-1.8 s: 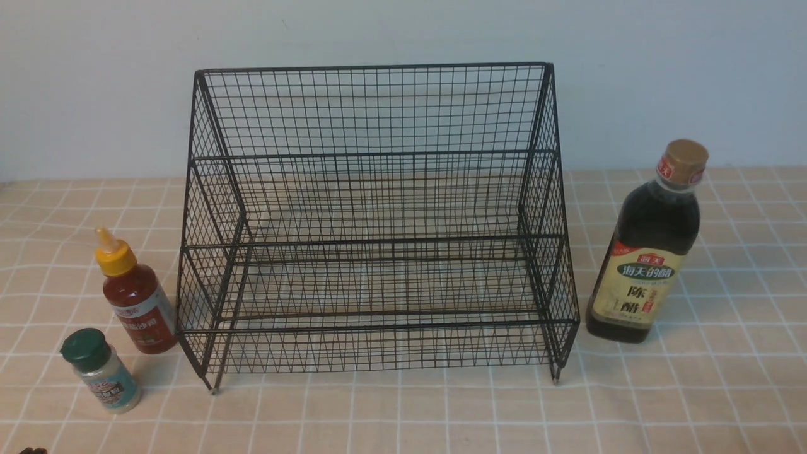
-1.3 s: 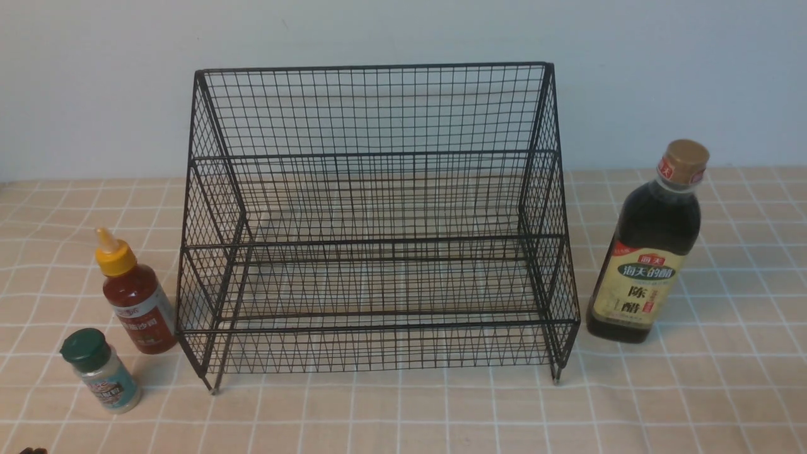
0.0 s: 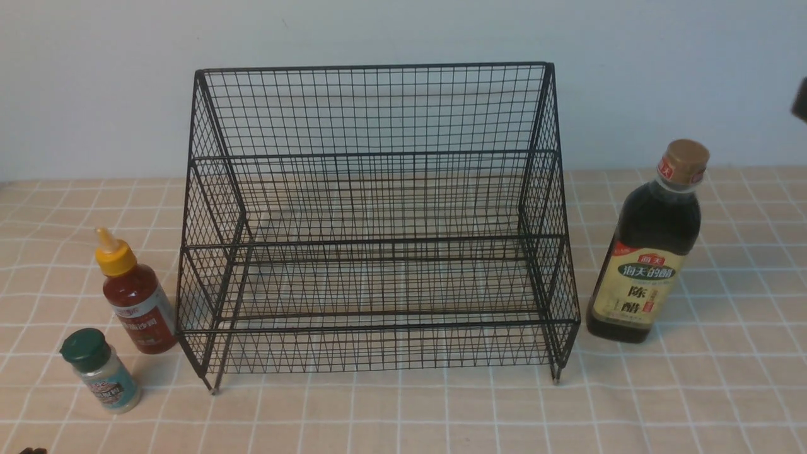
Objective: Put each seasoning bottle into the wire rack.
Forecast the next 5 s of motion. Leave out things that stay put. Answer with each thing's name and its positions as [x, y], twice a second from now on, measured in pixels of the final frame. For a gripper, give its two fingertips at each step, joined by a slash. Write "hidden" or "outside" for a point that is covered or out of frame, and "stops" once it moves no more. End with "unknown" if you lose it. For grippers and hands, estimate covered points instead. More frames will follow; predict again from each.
dark vinegar bottle: [648, 247] [648, 247] [648, 247] [679, 217] [720, 85] [606, 71] [520, 126] [481, 175] [476, 196] stops
robot's right gripper: outside [686, 101]/[731, 85] [616, 181]/[667, 163] [650, 165]/[679, 150] outside outside [468, 3]/outside [436, 106]/[457, 92] [434, 102]/[462, 84] outside [766, 57]/[766, 57]

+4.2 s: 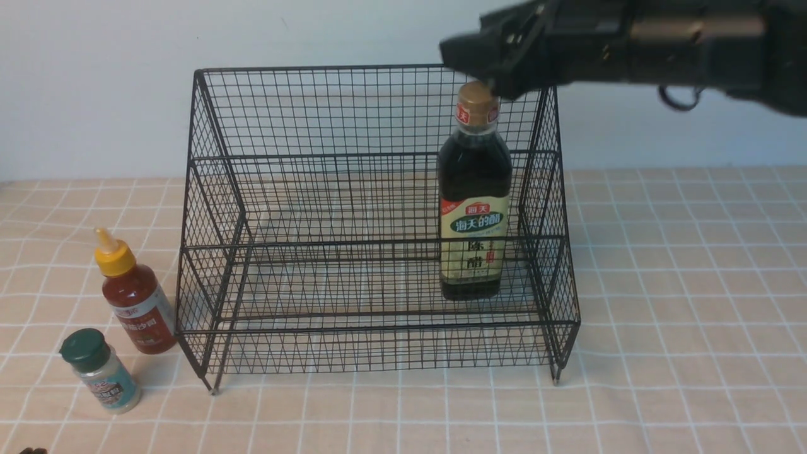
robot's left gripper: outside outside outside outside outside outside outside outside outside [60, 350]/[60, 350] [18, 369]/[21, 369]
robot's right gripper: [453, 44]/[486, 23] outside outside outside outside outside stops

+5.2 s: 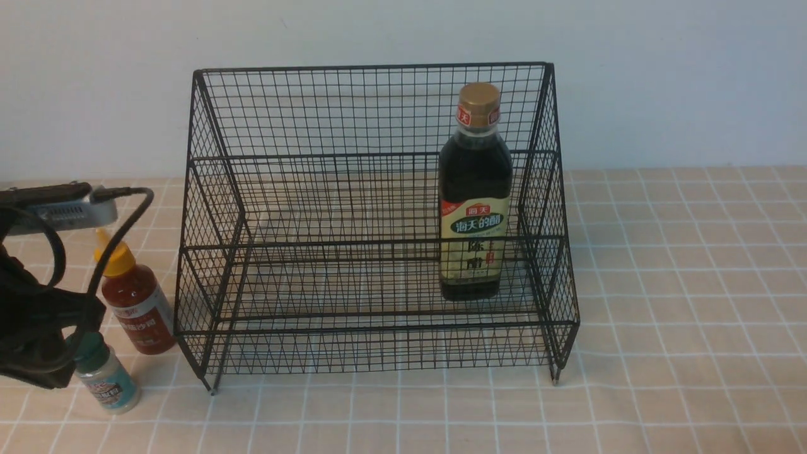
green-capped spice shaker: [101, 371] [101, 371] [100, 371] [90, 337] [156, 279] [225, 281] [239, 271] [242, 270] [254, 293] [258, 316] [267, 318]
robot's left gripper: [58, 375]/[60, 375] [49, 312]/[87, 315] [64, 340]/[120, 345] [62, 361]/[96, 364] [124, 238]/[161, 247] [225, 256]/[261, 264] [234, 229]/[269, 236] [234, 209]/[269, 217] [243, 260]/[277, 266] [246, 303]/[280, 311] [244, 302]/[283, 311]

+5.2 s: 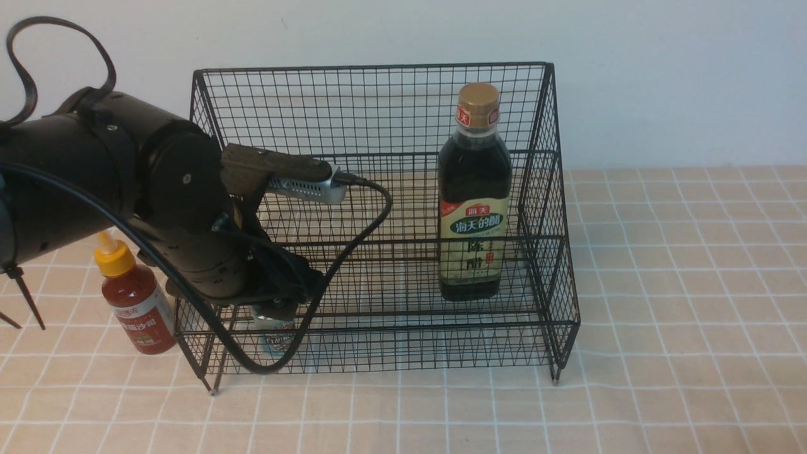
red sauce bottle with yellow cap: [136, 298] [136, 298] [136, 298] [136, 298] [136, 298] [110, 231] [84, 164] [101, 112] [258, 132] [288, 203] [295, 227]
robot's left gripper: [238, 302]/[289, 314] [220, 248]/[274, 261] [31, 154]/[31, 154] [68, 216]/[107, 219] [76, 254]/[134, 260] [99, 266]/[130, 269] [66, 220]/[101, 224] [69, 1]/[113, 7] [239, 90]/[274, 99] [272, 154]/[302, 163] [281, 181]/[310, 189]

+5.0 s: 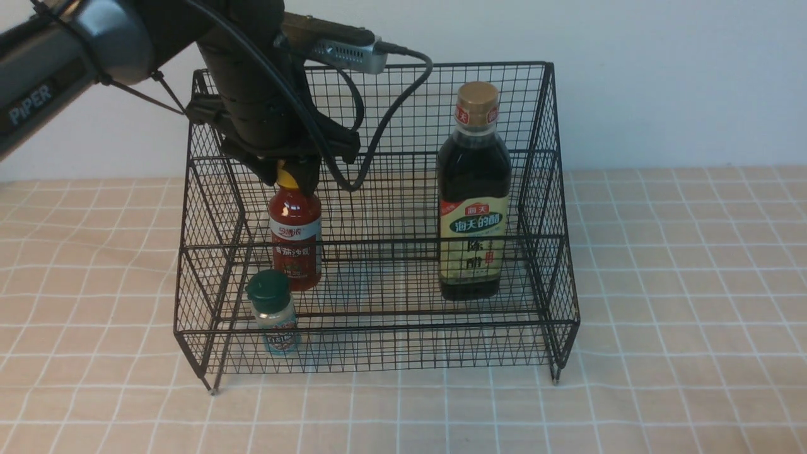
red sauce bottle with yellow cap: [295, 227] [300, 242] [309, 246] stops
robot's left gripper: [281, 181]/[310, 189] [282, 176]/[315, 184] [278, 170]/[312, 179] outside [18, 70]/[18, 70] [36, 321]/[36, 322] [50, 344]/[50, 344] [17, 439]/[18, 439] outside outside outside

